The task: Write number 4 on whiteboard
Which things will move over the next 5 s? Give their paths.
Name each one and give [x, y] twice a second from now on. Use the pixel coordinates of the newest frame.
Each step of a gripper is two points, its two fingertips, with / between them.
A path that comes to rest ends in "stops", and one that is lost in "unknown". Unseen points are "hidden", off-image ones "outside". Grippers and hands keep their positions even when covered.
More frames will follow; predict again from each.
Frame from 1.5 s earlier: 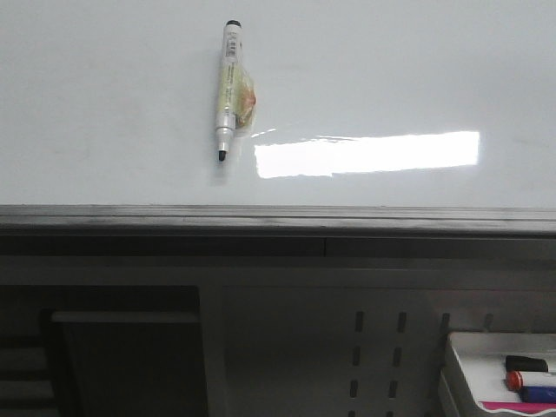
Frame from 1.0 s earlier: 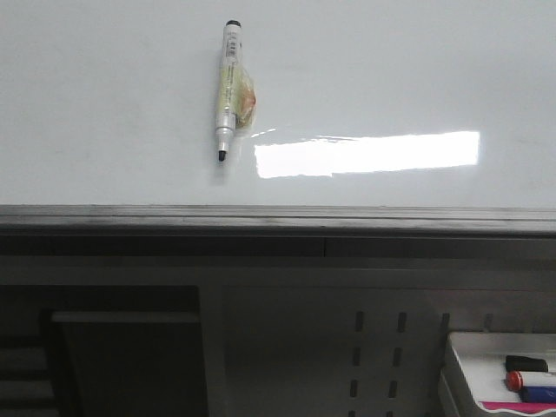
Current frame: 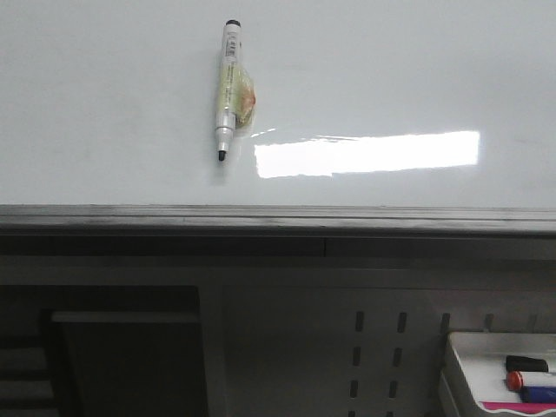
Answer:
white marker with taped red magnet: [230, 90] [230, 90] [230, 90] [231, 90] [233, 90] [237, 78] [248, 24] [263, 6] [267, 19] [275, 50] [308, 76]
robot's left gripper: outside outside outside [106, 98]/[149, 81] [216, 143]/[258, 138] [249, 147]/[259, 147] [227, 53]/[228, 65] [252, 60]/[251, 76] [250, 78]/[248, 95] [255, 99]/[252, 116] outside
robot's right gripper: outside outside outside outside outside outside outside outside outside/[393, 4] [372, 46]/[387, 45] [378, 86]/[391, 81]

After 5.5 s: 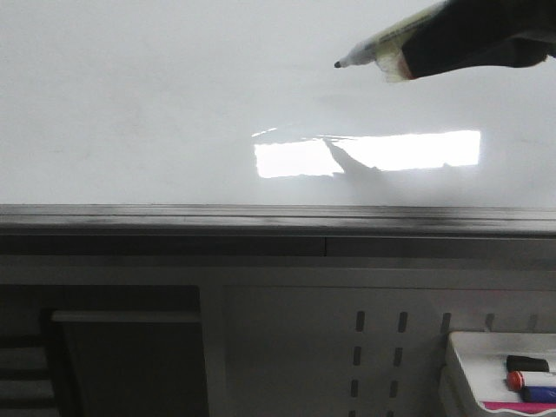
white marker with taped red magnet: [401, 37] [349, 34] [354, 51] [358, 69] [363, 86] [372, 70] [380, 54] [388, 37] [377, 148] [360, 57] [273, 66]
robot's left gripper: outside outside outside outside outside outside outside outside outside outside [69, 44]/[45, 56]
robot's right gripper: [457, 48]/[470, 42] [402, 35]/[414, 30] [414, 42]/[426, 37] [330, 102]/[342, 96] [421, 95]/[433, 91] outside [474, 4]/[488, 4] [441, 49]/[454, 47] [421, 172]/[433, 168] [441, 34]/[452, 30] [369, 72]/[373, 58]

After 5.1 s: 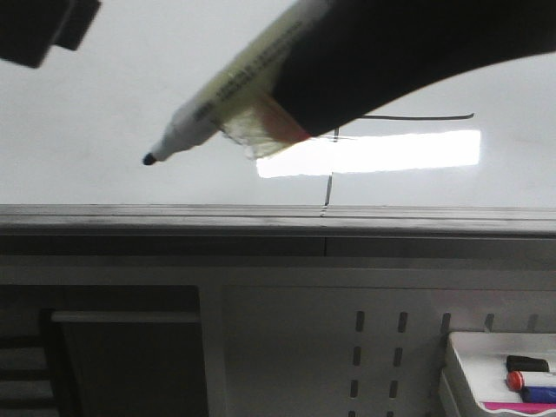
white marker with taped red magnet: [252, 76] [229, 71] [223, 83] [223, 83] [223, 83] [227, 84] [231, 84] [224, 75] [181, 50] [165, 65] [166, 75]
robot's left gripper: [124, 34]/[103, 39] [251, 91]/[253, 104] [246, 104]/[244, 113] [241, 105]/[239, 115] [241, 103]/[239, 115] [237, 109]/[234, 121] [231, 116]/[228, 126] [220, 114]/[222, 120] [163, 37]/[175, 36] [180, 97]/[192, 95] [180, 106]/[194, 104]
robot's right gripper: [346, 64]/[350, 49] [329, 65]/[334, 50] [329, 72]/[334, 57] [328, 72]/[333, 57] [327, 70]/[332, 55] [327, 68]/[332, 53] [327, 72]/[332, 57] outside outside outside outside

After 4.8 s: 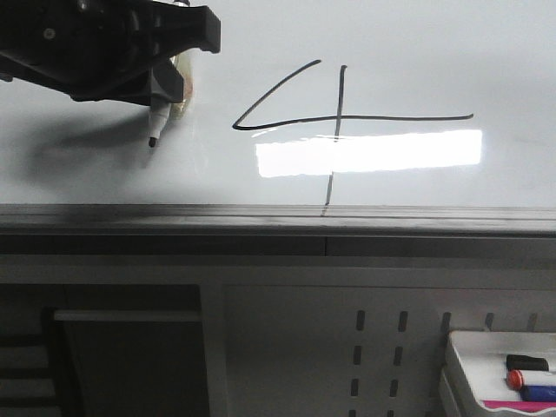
white marker with taped red magnet: [169, 72] [162, 78] [156, 83] stops
robot's left gripper: [181, 104]/[192, 102] [171, 113]/[198, 110] [157, 112]/[214, 106] [122, 22]/[184, 3] outside stops

